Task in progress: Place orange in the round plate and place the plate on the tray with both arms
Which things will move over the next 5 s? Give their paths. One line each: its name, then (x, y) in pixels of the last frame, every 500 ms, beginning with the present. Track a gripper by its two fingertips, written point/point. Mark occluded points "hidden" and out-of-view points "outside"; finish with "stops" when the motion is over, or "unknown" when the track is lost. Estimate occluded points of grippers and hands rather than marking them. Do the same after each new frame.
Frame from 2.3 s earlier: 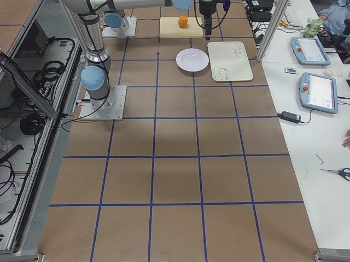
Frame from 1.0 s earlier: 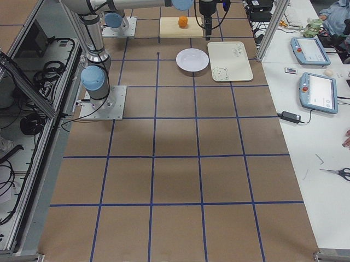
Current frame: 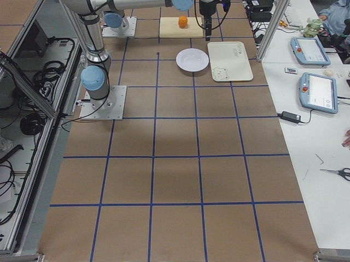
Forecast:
robot's left gripper: outside outside outside outside outside outside outside/(185, 5) (182, 9)/(183, 15) (182, 15)/(183, 21) (181, 19)/(183, 25) (182, 22)/(183, 26)

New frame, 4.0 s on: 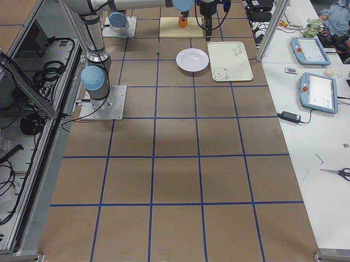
orange: (183, 22) (185, 21) (186, 20) (189, 19) (197, 17) (201, 27) (202, 41) (200, 50) (198, 55) stops
robot's left gripper: (182, 16)/(183, 22) (181, 19)/(183, 25) (182, 22)/(183, 26) (188, 19)/(190, 23) (198, 16)/(199, 20) (202, 28)/(203, 32) (202, 45)/(204, 49) (198, 51)/(201, 56) (197, 51)/(200, 56) (200, 39)/(203, 45) (203, 15)/(206, 21)

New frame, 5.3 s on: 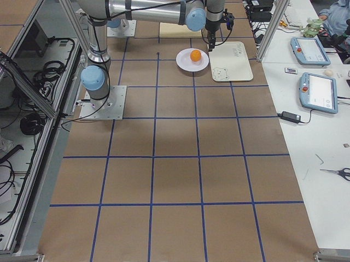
robot's left gripper: (199, 0)/(203, 6) outside outside outside outside stops
robot's right gripper: (209, 39)/(210, 51) (207, 45)/(207, 58) (198, 55)/(198, 68) (195, 58)/(195, 71) (200, 56)/(199, 69) (200, 60)/(200, 73) (198, 62)/(198, 75) (197, 62)/(195, 74) (197, 61)/(195, 73) (194, 62)/(191, 74) (192, 64)/(190, 72)

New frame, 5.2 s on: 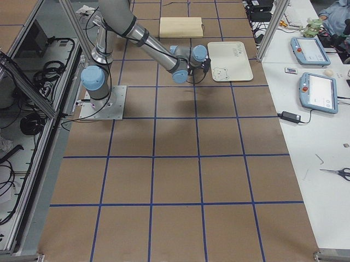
white round plate: (192, 60) (205, 57) (217, 53) (228, 51) (230, 58) stops
robot's left gripper: outside outside outside/(189, 0) outside/(189, 0) outside/(189, 0) outside outside outside stops
robot's right gripper: (192, 66)/(190, 70) (193, 66)/(193, 66) (211, 55)/(211, 56) (231, 58)/(231, 59) (229, 64)/(229, 65) (231, 59)/(230, 66) (236, 49)/(235, 62) (217, 32)/(218, 42) (201, 28)/(203, 38) (199, 26)/(201, 36) (199, 26)/(201, 36)

